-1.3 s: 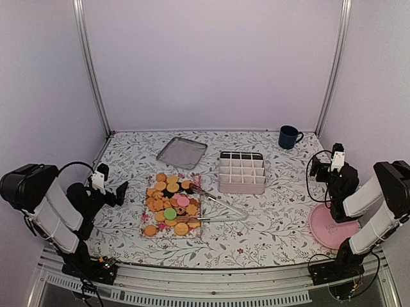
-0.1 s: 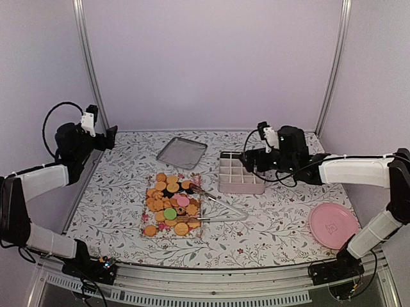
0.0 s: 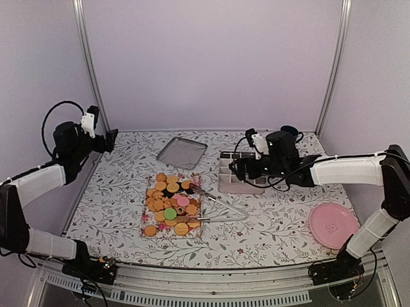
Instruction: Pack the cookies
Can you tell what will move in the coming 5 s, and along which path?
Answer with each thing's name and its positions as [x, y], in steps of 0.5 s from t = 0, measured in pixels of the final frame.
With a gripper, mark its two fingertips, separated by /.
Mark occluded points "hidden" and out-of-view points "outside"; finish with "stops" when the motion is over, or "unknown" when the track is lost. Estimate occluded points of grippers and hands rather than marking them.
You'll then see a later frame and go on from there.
metal tongs with white handle: [215, 210] [213, 208] [212, 206] [210, 205] [201, 192] [193, 185] [191, 183] [191, 182] [191, 182] stops
robot's left gripper: [96, 125]/[117, 131] [105, 148]/[123, 154] [116, 154]/[131, 167] [130, 162]/[142, 174] [151, 161]/[154, 176] [159, 192]/[157, 201] [159, 198]/[158, 204] [159, 191]/[158, 200] [159, 183]/[154, 204] [161, 188]/[157, 205] [160, 197]/[160, 198]
robot's right gripper: [231, 165]/[251, 159] [210, 192]/[222, 186] [217, 204]/[223, 200] [221, 206]/[222, 206] [220, 201]/[220, 200] [199, 179]/[200, 178] [199, 181]/[199, 180] [198, 178]/[198, 178] [198, 180]/[199, 180] [197, 178]/[197, 178] [195, 178]/[196, 177]

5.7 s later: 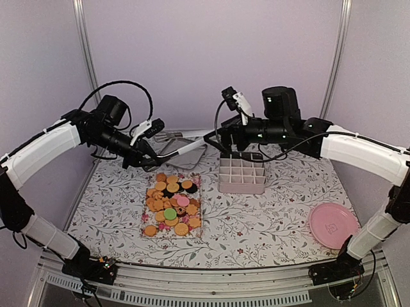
metal tongs with white handle: [183, 145] [186, 143] [188, 139] [189, 137] [189, 136] [189, 137] [189, 138] [188, 139] [188, 139] [190, 141] [191, 142]
robot's left gripper: [161, 164]/[161, 164] [165, 162]/[165, 162] [166, 159]/[166, 159] [166, 157]/[166, 157] [167, 157]/[167, 157] [167, 158]/[167, 158] [166, 161]/[166, 161] [166, 160]/[166, 160] [167, 159]/[167, 159] [166, 163]/[166, 163] [166, 163]/[166, 163]
robot's right gripper: [203, 140]/[220, 128] [210, 146]/[219, 138] [206, 139]/[212, 132] [199, 139]/[204, 133] [200, 132]/[203, 126] [193, 127]/[199, 121] [190, 133]/[195, 129] [188, 131]/[190, 128] [191, 131]/[193, 129] [194, 136]/[194, 132] [198, 136]/[198, 130]

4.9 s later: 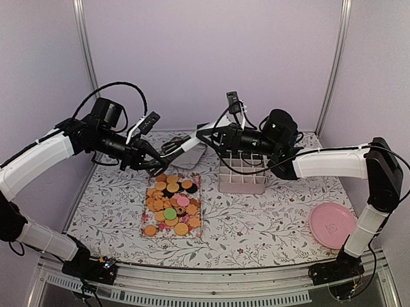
metal tongs with white handle: [191, 142] [190, 142] [187, 151] [182, 164] [176, 178] [179, 180] [183, 178] [183, 178] [185, 169] [194, 165] [200, 177]
robot's left gripper: [166, 163]/[166, 163] [165, 164]/[165, 164] [165, 165]/[166, 169] [147, 156]/[155, 169] [119, 158]/[129, 167] [120, 160]/[128, 168] [122, 161]/[128, 168] [125, 163]/[128, 166] [126, 163]/[128, 166] [124, 162]/[131, 171] [124, 162]/[131, 171]
robot's right gripper: [197, 136]/[197, 130] [196, 138]/[198, 133] [191, 144]/[194, 141] [180, 162]/[186, 157] [173, 175]/[180, 168] [171, 181]/[178, 175] [173, 180]/[179, 174] [175, 178]/[181, 173] [182, 160]/[188, 156] [186, 155]/[192, 152] [196, 177]/[200, 174]

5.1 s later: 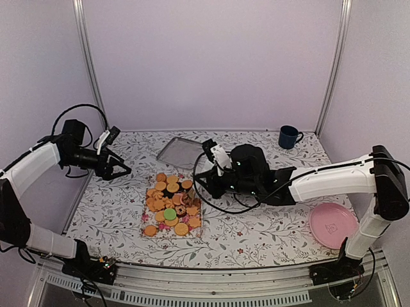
metal tongs with white handle: [201, 178] [204, 183] [201, 181] [201, 184] [204, 185] [213, 171] [223, 152] [233, 133] [236, 126] [235, 127] [234, 129]
orange flower-shaped cookie: [192, 209] [192, 209] [192, 210] [193, 210] [192, 208] [200, 193] [212, 174] [224, 154] [228, 147] [226, 148] [225, 149]
robot's right gripper: [196, 177]/[201, 174] [198, 182]/[205, 178] [197, 179]/[206, 173] [195, 179]/[203, 174] [200, 182]/[204, 180] [201, 179]/[204, 178] [217, 141]/[220, 140] [234, 111]/[237, 110] [231, 120]/[234, 118] stops

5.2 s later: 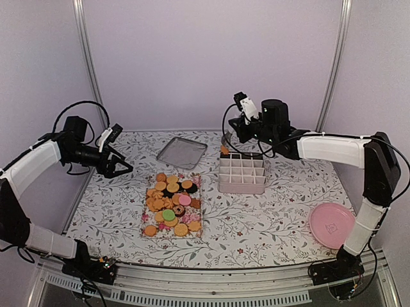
metal tongs with white handle: [234, 129] [235, 133] [236, 137] [244, 133] [253, 123] [260, 130] [252, 133] [238, 134] [225, 136] [196, 151] [185, 173]
orange flower-shaped cookie: [224, 150] [224, 152] [224, 155] [225, 157] [225, 157] [225, 157] [223, 165] [220, 176] [217, 187] stops
pink tin with white dividers: [242, 173] [242, 173] [242, 173] [242, 173] [242, 173] [242, 173] [239, 182] [236, 194] [232, 206] stops
robot's left gripper: [125, 159]/[132, 169] [125, 159]/[132, 169] [125, 160]/[133, 169] [126, 160]/[133, 170] [133, 164]/[140, 174] [132, 164]/[140, 174] [132, 163]/[139, 174] [131, 162]/[138, 173] [131, 163]/[138, 174] [140, 168]/[144, 181] [154, 187]/[157, 200]
robot's right gripper: [230, 121]/[233, 120] [231, 127]/[234, 125] [226, 129]/[233, 125] [242, 116]/[245, 115] [248, 104]/[252, 103] [257, 114]/[261, 113] [247, 132]/[251, 130] [235, 138]/[239, 137] [221, 122]/[225, 121] [190, 132]/[193, 132] [186, 144]/[189, 145]

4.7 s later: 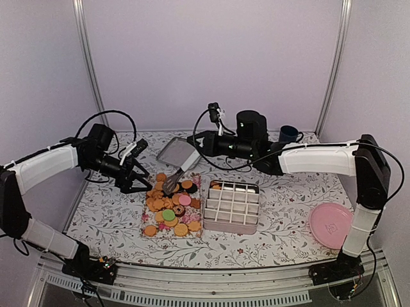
metal tongs with white handle: [187, 165] [184, 178] [185, 183] [184, 184] [184, 185] [185, 185] [187, 184] [188, 175] [183, 149] [174, 129] [174, 127]
robot's left gripper: [149, 175]/[151, 188] [154, 191]/[158, 205] [159, 198]/[162, 213] [165, 196]/[167, 207] [168, 201]/[168, 204] [169, 203]/[169, 212] [171, 209]/[170, 215] [173, 210]/[173, 210] [175, 180]/[175, 180] [169, 169]/[169, 169] [168, 171]/[168, 171]
robot's right gripper: [188, 140]/[191, 140] [185, 151]/[189, 153] [185, 153]/[191, 156] [177, 159]/[186, 161] [174, 157]/[185, 158] [173, 158]/[184, 158] [175, 160]/[184, 159] [178, 154]/[187, 151] [207, 130]/[213, 127] [185, 155]/[190, 150] [176, 150]/[179, 146]

